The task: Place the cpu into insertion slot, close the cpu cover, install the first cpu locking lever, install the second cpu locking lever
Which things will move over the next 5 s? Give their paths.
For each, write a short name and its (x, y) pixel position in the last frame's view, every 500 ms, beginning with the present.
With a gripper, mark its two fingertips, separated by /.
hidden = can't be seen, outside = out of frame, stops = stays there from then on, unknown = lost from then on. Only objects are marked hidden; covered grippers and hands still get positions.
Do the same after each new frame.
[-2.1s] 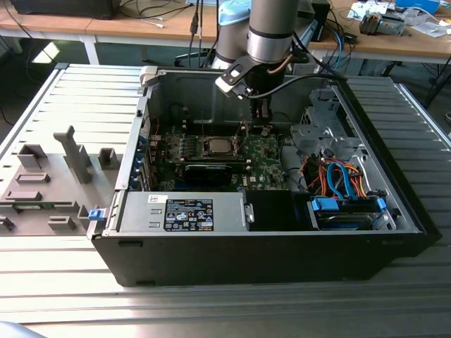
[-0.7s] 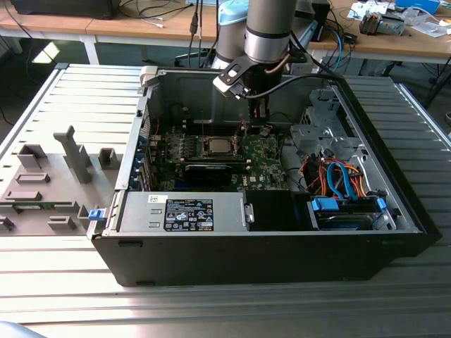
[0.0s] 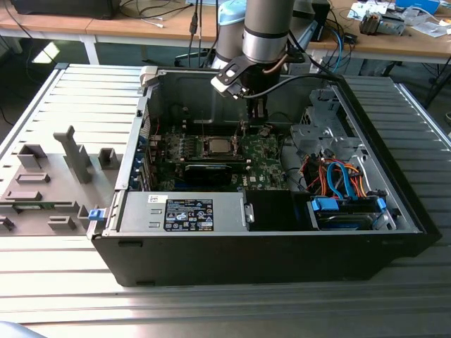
metal CPU socket cover: (239, 134) (239, 134) (238, 134) (237, 134) (236, 134) (229, 139) (221, 145) stops
gripper: (252, 133)/(252, 133) (251, 133)/(251, 133) (250, 133)/(250, 133) (249, 133)/(249, 133) (248, 133)/(248, 133) (247, 133)/(247, 133) (246, 133)/(246, 133) (245, 133)/(245, 133) (243, 133)/(243, 133) stops

